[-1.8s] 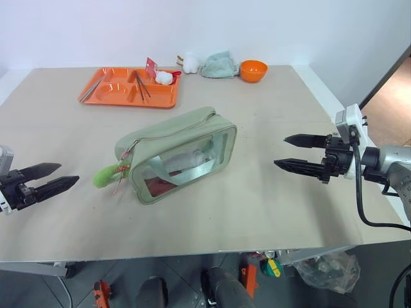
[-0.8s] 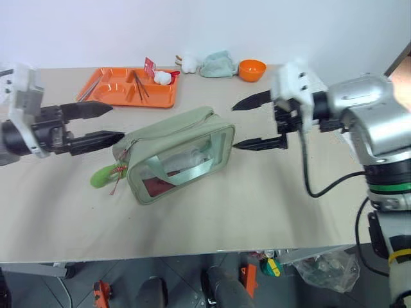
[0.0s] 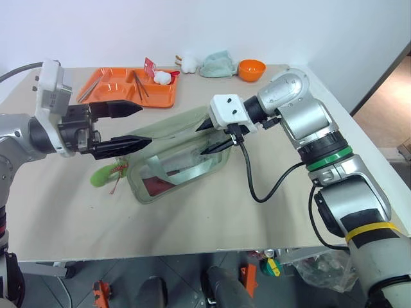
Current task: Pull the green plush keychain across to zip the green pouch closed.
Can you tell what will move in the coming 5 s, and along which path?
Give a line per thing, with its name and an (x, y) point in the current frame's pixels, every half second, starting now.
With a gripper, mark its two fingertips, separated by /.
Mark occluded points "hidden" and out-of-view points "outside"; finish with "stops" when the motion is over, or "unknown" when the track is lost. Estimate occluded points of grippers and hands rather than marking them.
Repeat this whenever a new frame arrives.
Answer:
green zippered pouch: (175, 155) (178, 154) (207, 137) (205, 144) (200, 146) stops
green plush keychain: (110, 175) (116, 173) (150, 130) (146, 130) (139, 132) stops
left gripper: (143, 108)/(153, 140) (140, 110)/(151, 139) (142, 113)/(155, 141) (145, 113)/(156, 141) (144, 112)/(156, 140) (127, 103)/(140, 125) (122, 105)/(133, 124) (141, 108)/(149, 129) (123, 122)/(138, 132) (124, 137)/(140, 143) (134, 139)/(145, 144)
right gripper: (195, 131)/(200, 154) (204, 134)/(201, 147) (230, 120)/(224, 133) (228, 128)/(221, 140) (209, 130)/(205, 149) (242, 103)/(237, 125) (261, 121)/(255, 140) (259, 133)/(249, 149) (255, 140)/(248, 147) (254, 144)/(249, 149) (255, 148)/(249, 152)

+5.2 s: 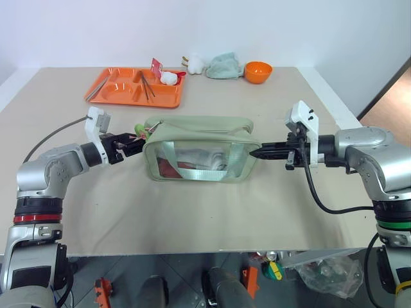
green plush keychain: (141, 132) (141, 132) (146, 110) (179, 113) (191, 118) (186, 114) (183, 112) (183, 112) (183, 113) stops
left gripper: (139, 136)/(146, 141) (142, 138)/(144, 141) (142, 108)/(144, 112) (179, 104)/(179, 110) (191, 93)/(194, 114) (177, 85)/(186, 115) (163, 97)/(173, 125) (149, 121)/(161, 143) (151, 133)/(159, 147) (157, 141)/(159, 142) (158, 140)/(160, 142)
right gripper: (255, 150)/(249, 153) (254, 148)/(249, 152) (254, 147)/(249, 151) (254, 147)/(249, 151) (254, 147)/(248, 151) (253, 146)/(247, 150) (253, 146)/(247, 150) (252, 146)/(246, 150) (252, 146)/(246, 150) (252, 146)/(246, 150) (258, 138)/(250, 158)

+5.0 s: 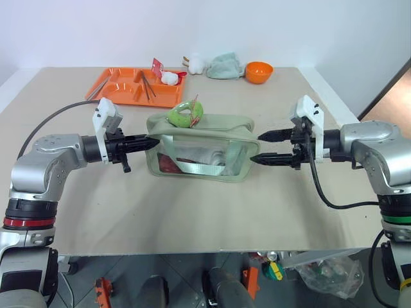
green plush keychain: (186, 114) (186, 114) (189, 114) (189, 114) (189, 112) (193, 108) (241, 99) (287, 88) (281, 132) (272, 145) (264, 150)
right gripper: (258, 138)/(250, 158) (283, 61)/(263, 81) (211, 69)/(202, 74) (206, 101)/(191, 112) (196, 105)/(193, 108) (200, 100)/(197, 103) (251, 91)/(248, 94) (299, 78)/(295, 83) (283, 126)/(281, 130) (273, 132)/(270, 139) (270, 122)/(262, 135)

